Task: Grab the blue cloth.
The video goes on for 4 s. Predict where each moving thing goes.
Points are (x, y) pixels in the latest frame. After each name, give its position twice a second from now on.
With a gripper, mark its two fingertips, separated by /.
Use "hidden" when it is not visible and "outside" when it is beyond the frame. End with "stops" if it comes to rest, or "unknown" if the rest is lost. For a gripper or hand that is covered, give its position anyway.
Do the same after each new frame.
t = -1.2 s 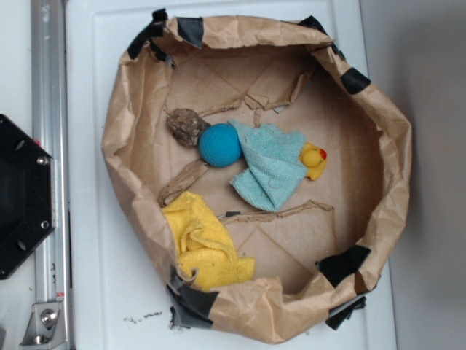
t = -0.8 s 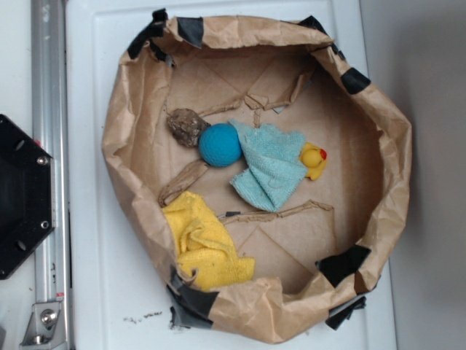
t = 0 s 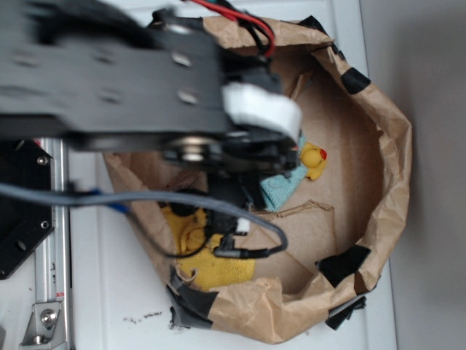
light blue cloth: (268, 165) (268, 165) (268, 163) (268, 164) (266, 166) (261, 168) (251, 168) hidden hidden
black robot gripper: (237, 142)/(280, 155) (247, 162)/(291, 174) (257, 154)/(279, 160) (248, 131)/(286, 140) (255, 145)/(300, 159) (261, 165)/(303, 181) (249, 165)/(273, 174) (251, 158)/(263, 163) (250, 152)/(262, 156)

